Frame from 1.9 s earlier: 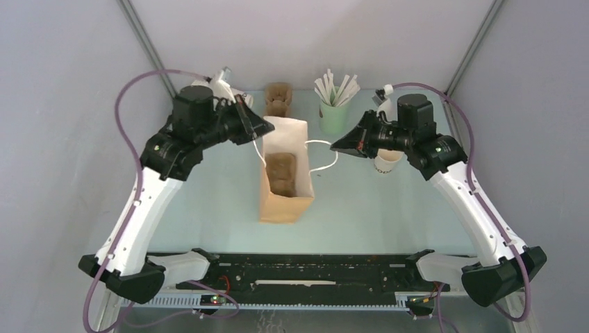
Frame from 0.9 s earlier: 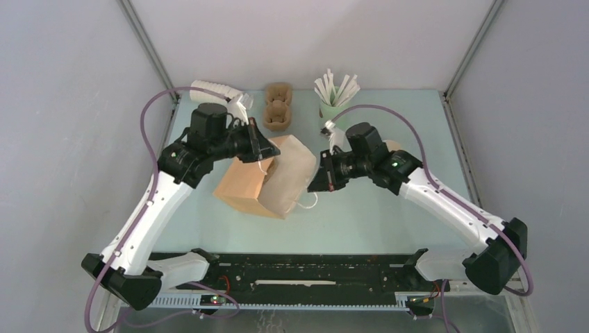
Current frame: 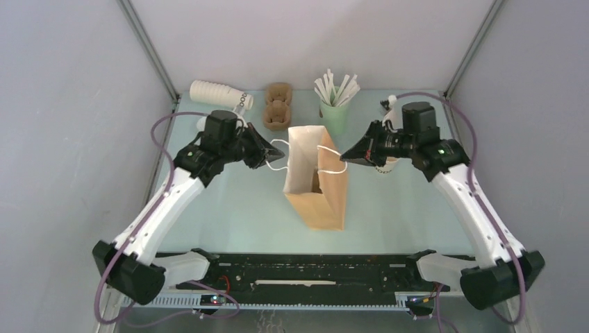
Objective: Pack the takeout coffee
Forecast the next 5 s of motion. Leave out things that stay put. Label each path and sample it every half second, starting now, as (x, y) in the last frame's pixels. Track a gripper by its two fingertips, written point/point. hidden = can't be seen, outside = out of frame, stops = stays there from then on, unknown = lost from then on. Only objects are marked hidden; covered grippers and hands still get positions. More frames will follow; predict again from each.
brown paper bag: (317, 178) (290, 154) (273, 172) (241, 173) (220, 166) (199, 161) (185, 172) (182, 170) (178, 166) (173, 166) (167, 166)
brown pulp cup carrier: (318, 192) (284, 162) (273, 185) (240, 188) (229, 186) hidden (192, 181) (192, 181) hidden hidden hidden
robot's left gripper: (282, 154)/(282, 154) (273, 121)/(273, 121) (261, 143)/(261, 143) (202, 138)/(202, 138) (197, 122)/(197, 122) (185, 147)/(185, 147) (148, 168)/(167, 145) (221, 106)/(250, 99) (261, 148)/(282, 151) (235, 184)/(256, 185) (217, 177)/(240, 178)
robot's right gripper: (342, 156)/(342, 156) (344, 130)/(344, 130) (333, 146)/(333, 146) (341, 131)/(352, 137) (342, 149)/(353, 156) (335, 157)/(346, 161) (335, 159)/(347, 162) (342, 158)/(354, 161) (347, 160)/(361, 162) stops

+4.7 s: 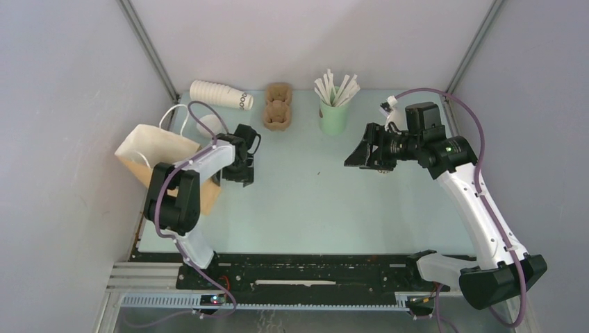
white plastic lid: (209, 125) (209, 125) (209, 125) (209, 125) (209, 125) (209, 125) (209, 125) (209, 125) (208, 117) (228, 125) (263, 144)
robot's left gripper: (220, 184)/(243, 185) (236, 140)/(257, 139) (220, 126)/(234, 127) (210, 122)/(222, 123) (214, 125)/(221, 126) (213, 125)/(218, 125) (217, 127)/(217, 127) (217, 127)/(217, 127) (215, 120)/(215, 120) (231, 103)/(231, 103) (274, 137)/(274, 137)
robot's right gripper: (346, 163)/(360, 165) (345, 163)/(359, 166) (341, 166)/(354, 170) (338, 167)/(351, 172) (337, 168)/(350, 173) (337, 168)/(350, 173) (337, 169)/(349, 173) (337, 169)/(349, 173) (337, 169)/(349, 173) (345, 161)/(361, 165) (388, 155)/(412, 162)

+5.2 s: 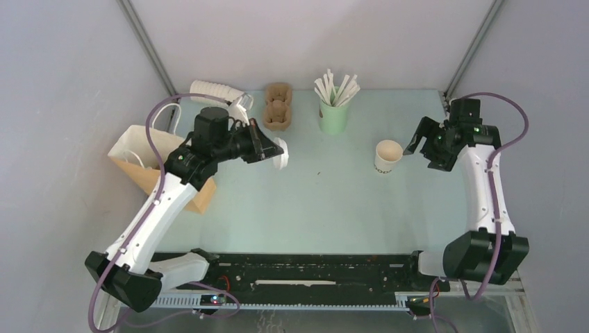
white paper coffee cup: (387, 156) (387, 156) (382, 155) (354, 169) (329, 184) (317, 192) stops
white plastic lid: (280, 153) (291, 155) (293, 160) (300, 155) (307, 148) (311, 141) (311, 143) (302, 200) (286, 277) (281, 283) (280, 284)
robot's left gripper: (282, 150)/(282, 150) (291, 153)/(291, 153) (294, 156)/(294, 156) (301, 155)/(301, 155) (305, 153)/(305, 153) (298, 132)/(298, 132) (295, 131)/(295, 131) (297, 133)/(297, 133) (282, 153)/(292, 148) (261, 232)/(284, 238) (273, 253)/(296, 267)
robot's right gripper: (405, 153)/(427, 165) (399, 152)/(416, 162) (387, 158)/(393, 161) (339, 182)/(340, 182) (327, 175)/(348, 173) (323, 137)/(334, 128) (303, 137)/(318, 134) (309, 138)/(321, 134) (333, 160)/(353, 161) (323, 191)/(343, 189) (335, 179)/(354, 179)

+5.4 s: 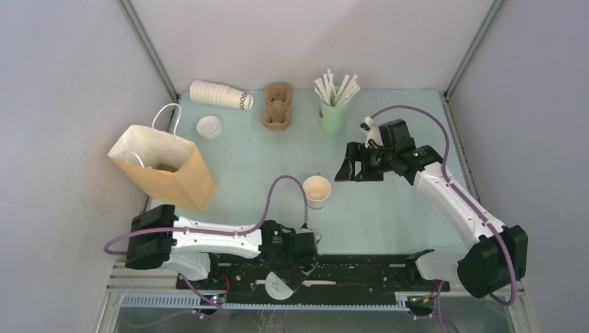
white plastic lid: (280, 284) (278, 284) (282, 242) (306, 190) (313, 184) (315, 185) stops
robot's left gripper: (274, 267)/(295, 286) (274, 271)/(292, 289) (275, 237)/(295, 251) (302, 170)/(323, 181) (306, 173)/(326, 186) (308, 176)/(328, 189) stops
robot's right gripper: (336, 178)/(355, 179) (337, 179)/(356, 179) (342, 180)/(361, 179) (350, 178)/(369, 180) (358, 180)/(377, 185) stops

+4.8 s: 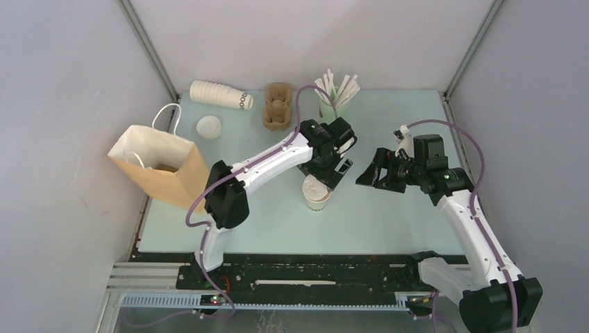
robot's right gripper: (358, 181)/(375, 185) (358, 181)/(375, 185) (358, 181)/(375, 185) (358, 181)/(375, 185) (358, 181)/(375, 185) (358, 182)/(375, 186) (358, 182)/(375, 186) (357, 183)/(374, 186) (357, 183)/(374, 187) (358, 183)/(373, 188) (360, 164)/(369, 176)

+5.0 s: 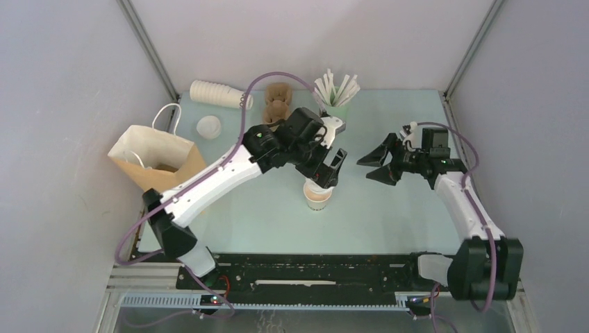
robot's left gripper: (314, 166)/(336, 183) (319, 173)/(339, 191) (316, 177)/(336, 195) (312, 172)/(333, 190) (269, 169)/(295, 174) (275, 178)/(300, 179) (286, 184)/(310, 183) (291, 189)/(312, 187) (296, 191)/(315, 188) stops
robot's right gripper: (358, 162)/(366, 175) (336, 161)/(342, 174) (326, 177)/(330, 182) (326, 180)/(326, 180) (313, 173)/(313, 173) (309, 173)/(309, 173) (313, 174)/(313, 174) (317, 175)/(318, 176) (321, 176)/(322, 178) (326, 178)/(329, 181) (332, 174)/(340, 181)

